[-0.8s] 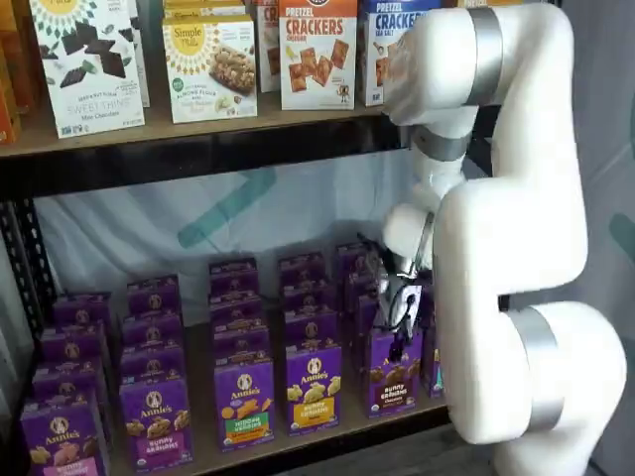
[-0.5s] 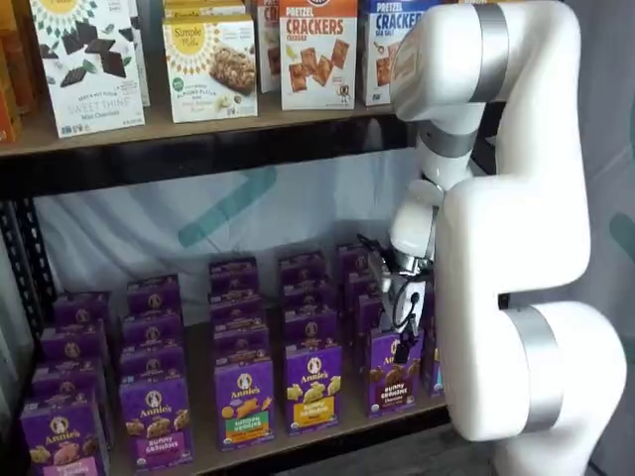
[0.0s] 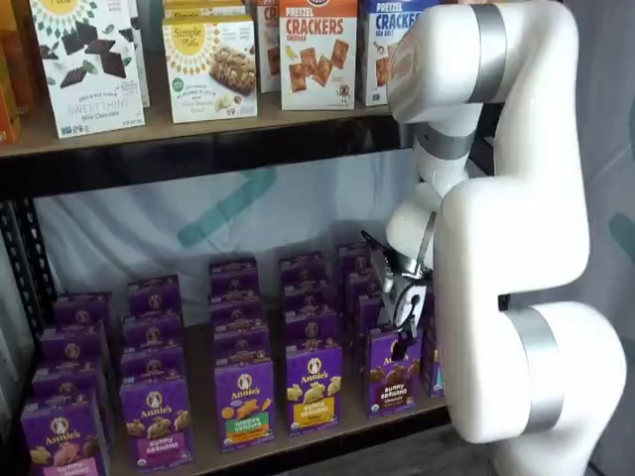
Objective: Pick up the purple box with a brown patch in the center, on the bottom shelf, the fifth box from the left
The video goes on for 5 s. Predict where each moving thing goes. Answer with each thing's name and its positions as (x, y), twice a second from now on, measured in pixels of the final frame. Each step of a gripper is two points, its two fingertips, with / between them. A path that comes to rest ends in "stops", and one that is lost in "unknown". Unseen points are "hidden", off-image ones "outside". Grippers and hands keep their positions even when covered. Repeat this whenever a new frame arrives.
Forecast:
purple chocolate Bunny Grahams box: (393, 372) (393, 372) (393, 372) (393, 372) (393, 372) (393, 372) (394, 373) (394, 374) (396, 377) (398, 382) (400, 388)
robot gripper: (397, 359)/(390, 342) (396, 356)/(389, 339) (394, 353)/(387, 336) (396, 357)/(389, 340) (397, 365)/(390, 347) (395, 367)/(390, 354) (393, 367)/(390, 357) (393, 366)/(390, 358) (393, 367)/(390, 359) (395, 371)/(392, 363) (396, 375)/(393, 367)

